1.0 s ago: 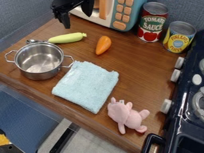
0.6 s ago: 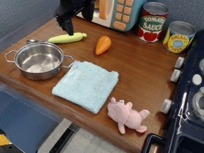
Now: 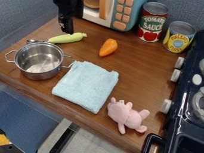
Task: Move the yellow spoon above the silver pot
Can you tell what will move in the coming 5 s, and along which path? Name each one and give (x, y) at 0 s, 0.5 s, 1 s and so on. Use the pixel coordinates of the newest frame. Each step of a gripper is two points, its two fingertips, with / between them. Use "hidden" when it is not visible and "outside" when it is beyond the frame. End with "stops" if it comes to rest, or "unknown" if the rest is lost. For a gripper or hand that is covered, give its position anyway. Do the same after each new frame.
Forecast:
spoon with yellow-green handle: (59, 39) (59, 39) (64, 33) (76, 21) (88, 9) (123, 29) (140, 42) (132, 46) (122, 48) (95, 34) (68, 24)
orange toy carrot: (108, 47) (104, 45) (104, 45) (106, 46) (107, 47) (107, 47) (107, 47) (101, 44) (91, 44) (63, 36) (29, 34)
black robot gripper: (69, 34)/(79, 18) (68, 40)/(73, 28) (76, 39)/(79, 31) (86, 28)/(92, 20) (97, 16)/(105, 8) (128, 36)/(139, 28) (142, 47)/(155, 39) (134, 51)/(146, 43) (124, 52)/(135, 44) (99, 37)/(108, 29) (74, 26)/(81, 18)

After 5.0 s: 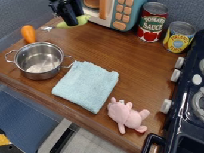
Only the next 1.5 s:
spoon with yellow-green handle: (68, 24) (73, 30) (79, 36) (84, 43)
orange toy carrot: (29, 34) (24, 39) (19, 43) (15, 47)
black robot gripper: (74, 26)/(81, 18) (78, 35)/(87, 26) (82, 44)/(92, 34) (86, 53)/(98, 42)

